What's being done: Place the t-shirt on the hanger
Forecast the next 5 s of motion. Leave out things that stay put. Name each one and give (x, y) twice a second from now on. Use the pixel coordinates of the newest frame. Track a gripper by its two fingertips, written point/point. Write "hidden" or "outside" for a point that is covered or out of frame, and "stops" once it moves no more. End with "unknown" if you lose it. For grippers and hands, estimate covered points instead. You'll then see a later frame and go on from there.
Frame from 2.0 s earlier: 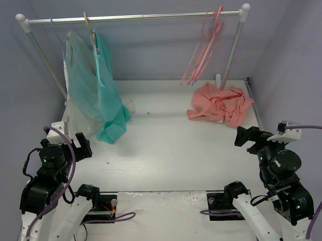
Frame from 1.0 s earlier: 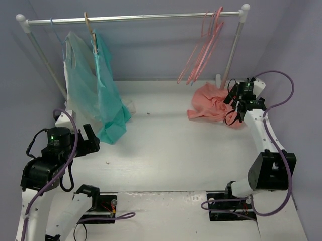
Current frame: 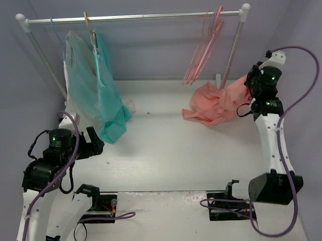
salmon pink t-shirt: (219, 102) (212, 101) (177, 142) (153, 160) (153, 160) (153, 160) (155, 158) (159, 154) (163, 162) stops
robot's left gripper: (86, 145)/(103, 142) (88, 139)/(104, 136) (90, 141)/(105, 138) (101, 149)/(113, 146) (109, 159)/(118, 154) (114, 160)/(118, 156) (111, 129)/(111, 129) (103, 125)/(107, 125) (111, 155)/(118, 152) (121, 152)/(129, 149) (126, 150)/(127, 150)
robot's right gripper: (251, 75)/(251, 75) (228, 70)/(228, 70) (179, 89)/(179, 89) (153, 121)/(160, 115) (166, 144)/(174, 138) (165, 152)/(170, 147) (166, 121)/(166, 121) (199, 119)/(209, 110) (185, 139)/(195, 130) (172, 158)/(180, 150) (169, 163)/(174, 157)

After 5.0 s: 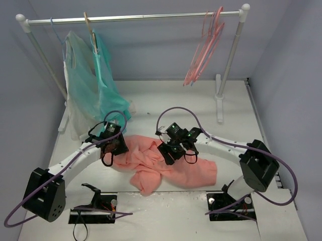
salmon pink t-shirt: (162, 162) (155, 156) (166, 96) (171, 128) (174, 151) stops
thick pink plastic hanger: (207, 50) (207, 50) (207, 50) (207, 50) (207, 50) (207, 50) (209, 50) (216, 50) (227, 43) (234, 52) (228, 85)
robot's left gripper: (126, 150)/(127, 150) (125, 134)/(125, 134) (115, 78)/(115, 78) (114, 139)/(122, 138) (114, 143)/(122, 141) (115, 147)/(123, 146) (113, 153)/(121, 152) (113, 154)/(121, 153) (114, 154)/(122, 153) (116, 154)/(124, 153) (122, 147)/(129, 146)
robot's right gripper: (169, 163)/(175, 157) (168, 144)/(169, 144) (191, 81)/(191, 81) (190, 133)/(201, 122) (207, 92)/(216, 91) (208, 55)/(221, 59) (203, 48)/(215, 52) (211, 58)/(216, 60) (224, 56)/(225, 57) (231, 66)/(232, 66) (228, 108)/(229, 108)

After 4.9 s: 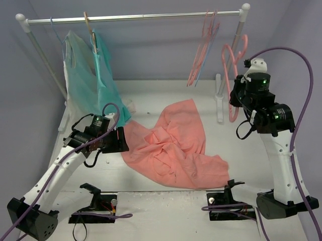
salmon pink t-shirt: (174, 151) (174, 151) (174, 151) (174, 151) (174, 150) (171, 145) (169, 144) (170, 144) stops
thick pink plastic hanger: (233, 79) (216, 99) (200, 119) (195, 127) (195, 131) (194, 136) (193, 139) (192, 141) (189, 143) (187, 144) (185, 142)
robot's left gripper: (119, 150)/(127, 149) (129, 144)/(137, 144) (141, 156)/(149, 158) (145, 155)/(153, 157) (148, 154)/(149, 154) (144, 128)/(144, 128) (141, 140)/(143, 140) (143, 139)/(143, 139) (144, 128)/(145, 128) (145, 124)/(145, 124) (148, 122)/(148, 122)
robot's right gripper: (232, 94)/(233, 94) (219, 122)/(220, 122) (207, 130)/(208, 129) (205, 136)/(205, 136) (205, 140)/(206, 140) (206, 145)/(207, 145) (206, 148)/(206, 148) (204, 150)/(205, 150) (202, 152)/(203, 152) (200, 153)/(201, 153) (199, 151)/(199, 151)

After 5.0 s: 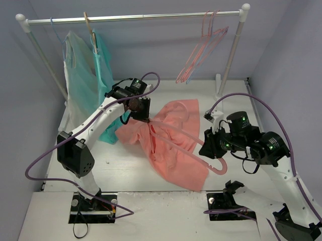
salmon pink t-shirt: (169, 142) (167, 138) (165, 135) (165, 134) (165, 135) (165, 135) (164, 135) (163, 134) (161, 135) (158, 136) (155, 137)
thick pink plastic hanger: (185, 143) (178, 136) (172, 130) (169, 125) (169, 122) (167, 125) (164, 127) (161, 129) (159, 129) (156, 129) (154, 126)
robot's left gripper: (148, 122)/(148, 122) (147, 110)/(148, 111) (151, 105)/(151, 106) (158, 110)/(159, 111) (158, 116)/(164, 122) (131, 102)/(141, 111) (145, 107)/(151, 118) (132, 103)/(137, 114) (140, 110)/(142, 120) (142, 118)/(142, 124) (141, 123)/(141, 124)
robot's right gripper: (199, 152)/(200, 151) (192, 144)/(193, 144) (187, 142)/(187, 142) (183, 137)/(184, 136) (182, 132)/(182, 131) (181, 135)/(182, 134) (177, 138)/(178, 137) (176, 139)/(176, 138) (176, 139)/(176, 138) (173, 138)/(173, 137) (172, 134)/(172, 133)

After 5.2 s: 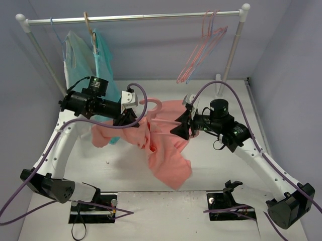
salmon pink t-shirt: (153, 138) (151, 138) (150, 138) (148, 140) stops
thick pink plastic hanger: (153, 125) (149, 120) (148, 113) (143, 113) (139, 113) (138, 117) (138, 116) (138, 115) (138, 115) (140, 122) (141, 126)
robot's left gripper: (139, 124)/(139, 125) (136, 120)/(137, 121) (135, 117)/(136, 118) (133, 119)/(134, 120) (130, 120)/(131, 121) (129, 123)/(129, 124) (130, 122)/(130, 123) (130, 122)/(131, 122) (130, 122)/(130, 123) (127, 131)/(127, 132) (126, 135)/(126, 136)
robot's right gripper: (170, 131)/(173, 124) (182, 114)/(187, 108) (182, 126)/(183, 126) (152, 142)/(153, 141) (146, 141)/(149, 139) (152, 136)/(152, 136) (145, 141)/(149, 138) (142, 147)/(147, 142) (152, 140)/(153, 140) (177, 121)/(177, 121) (185, 110)/(185, 110)

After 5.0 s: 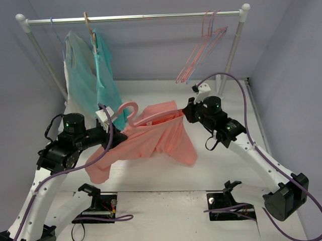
salmon pink t-shirt: (146, 139) (144, 125) (148, 123) (150, 128) (152, 132) (157, 135) (160, 135) (160, 134) (160, 135) (161, 135) (165, 136)
thick pink plastic hanger: (141, 126) (144, 110) (146, 108) (149, 112) (154, 115) (157, 122) (157, 126) (156, 127) (156, 129) (157, 127) (160, 127)
robot's left gripper: (126, 135)/(126, 136) (129, 115)/(130, 115) (137, 111)/(138, 112) (139, 127)/(139, 128) (144, 123)/(144, 124) (150, 131)/(150, 132) (150, 132)/(150, 133) (148, 133)/(148, 134) (147, 134)/(147, 135) (144, 130)/(144, 131) (133, 122)/(135, 128)
robot's right gripper: (184, 110)/(184, 110) (183, 92)/(183, 92) (175, 88)/(175, 88) (178, 100)/(178, 100) (171, 111)/(171, 111) (172, 120)/(176, 115) (182, 122)/(189, 111) (190, 121)/(197, 107) (185, 127)/(188, 120) (187, 130)/(187, 128) (193, 130)/(193, 128)

